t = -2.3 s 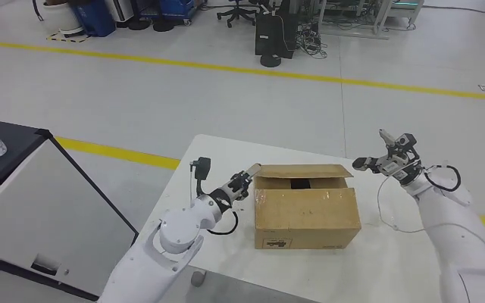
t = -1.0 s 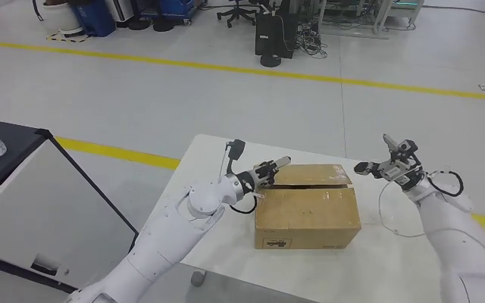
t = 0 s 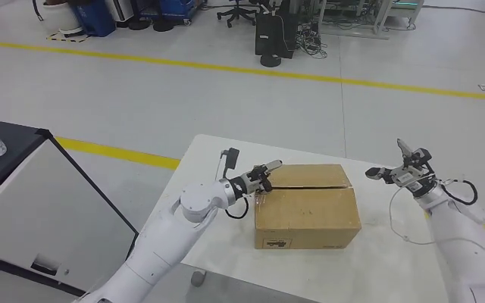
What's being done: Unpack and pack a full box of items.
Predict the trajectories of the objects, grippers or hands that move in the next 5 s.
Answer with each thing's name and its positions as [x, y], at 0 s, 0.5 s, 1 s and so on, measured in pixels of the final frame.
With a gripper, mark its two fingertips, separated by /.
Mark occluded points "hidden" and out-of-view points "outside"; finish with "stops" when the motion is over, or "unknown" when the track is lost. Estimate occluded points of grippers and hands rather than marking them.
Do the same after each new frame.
right gripper: [366, 173]/[398, 139] [378, 170]/[413, 137] [398, 177]/[440, 148] [417, 191]/[465, 164] [416, 197]/[462, 170] [415, 212]/[455, 184] [414, 227]/[447, 197] [409, 235]/[432, 201] [383, 239]/[395, 201] [361, 233]/[374, 193] [359, 223]/[372, 186]

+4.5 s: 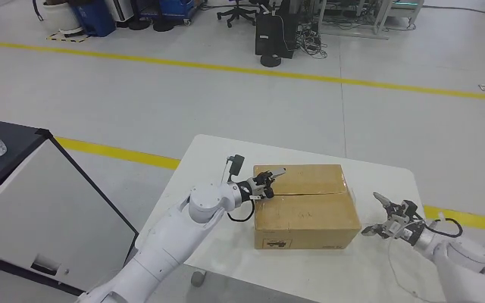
clear tape strip: [367, 217] [363, 213] [358, 206] [360, 196] [366, 188] [366, 187] [360, 190] [356, 193] [356, 198] [358, 200] [361, 200]
right gripper: [361, 233]/[374, 193] [359, 223]/[372, 186] [355, 215]/[363, 189] [362, 198]/[364, 194] [371, 191]/[374, 185] [368, 190]/[371, 184] [359, 195]/[362, 189] [352, 200]/[355, 193] [352, 203]/[358, 194] [354, 204]/[363, 193] [364, 206]/[401, 183]

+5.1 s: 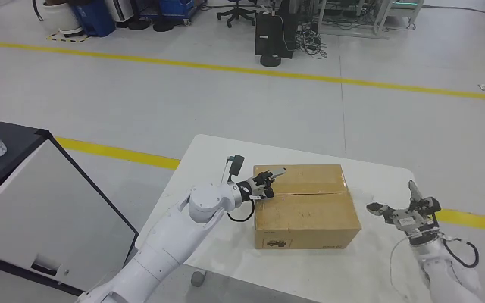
clear tape strip: [362, 200] [360, 200] [360, 200] [361, 198] [361, 195] [361, 198] [361, 198] [361, 197] [362, 193] [358, 186] [352, 185]
right gripper: [367, 207]/[411, 180] [359, 218]/[400, 192] [355, 211]/[386, 183] [360, 204]/[386, 185] [374, 193]/[381, 187] [378, 195]/[387, 187] [368, 214]/[394, 196] [359, 212]/[389, 188] [369, 195]/[376, 189] [361, 185]/[365, 178] [343, 190]/[354, 170]

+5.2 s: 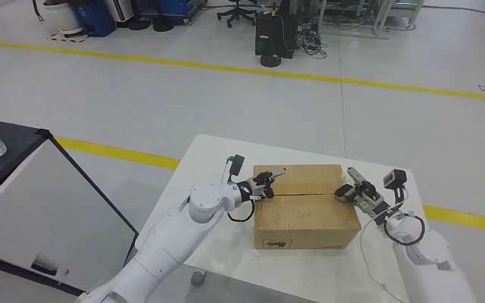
clear tape strip: [349, 186] [347, 187] [351, 186] [351, 186] [351, 186] [350, 185] [347, 179] [344, 172] [334, 174] [315, 176] [311, 176]
right gripper: [336, 194]/[349, 168] [324, 198]/[335, 174] [336, 205]/[358, 180] [382, 205]/[415, 176] [353, 205]/[375, 172] [351, 200]/[365, 170] [350, 183]/[359, 163] [349, 165]/[353, 156] [329, 163]/[331, 158] [305, 175]/[307, 171] [301, 178]/[302, 173]

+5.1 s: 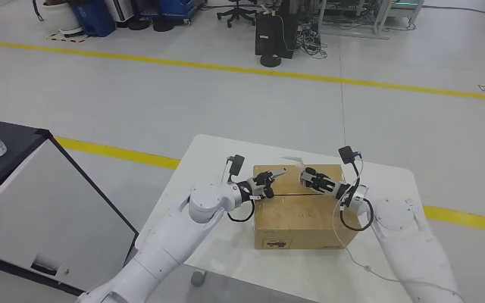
clear tape strip: [311, 176] [311, 176] [305, 187] [303, 190] [302, 194] [303, 197] stops
left gripper: [285, 170]/[271, 195] [268, 161]/[259, 187] [243, 152]/[238, 180] [235, 154]/[230, 181] [238, 160]/[227, 177] [251, 168]/[227, 170] [259, 181]/[228, 166] [258, 193]/[232, 170] [263, 197]/[242, 171] [269, 199]/[253, 172] [265, 194]/[255, 179]
right gripper: [301, 178]/[302, 173] [301, 178]/[302, 173] [291, 183]/[291, 179] [284, 182]/[284, 178] [301, 182]/[302, 177] [335, 181]/[336, 176] [333, 183]/[334, 178] stops

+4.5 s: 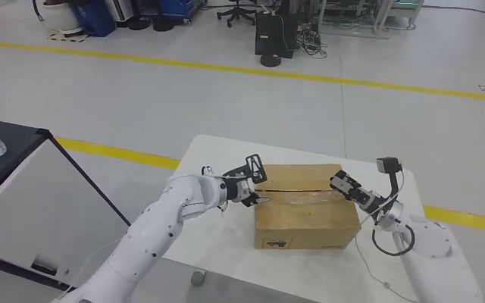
left gripper: [269, 199]/[253, 172] [265, 194]/[255, 179] [259, 188]/[255, 182] [253, 185]/[250, 183] [248, 187]/[246, 185] [248, 185]/[246, 182] [257, 191]/[239, 170] [267, 198]/[243, 166] [281, 207]/[266, 183] [273, 186]/[272, 180] [271, 182]/[269, 176]

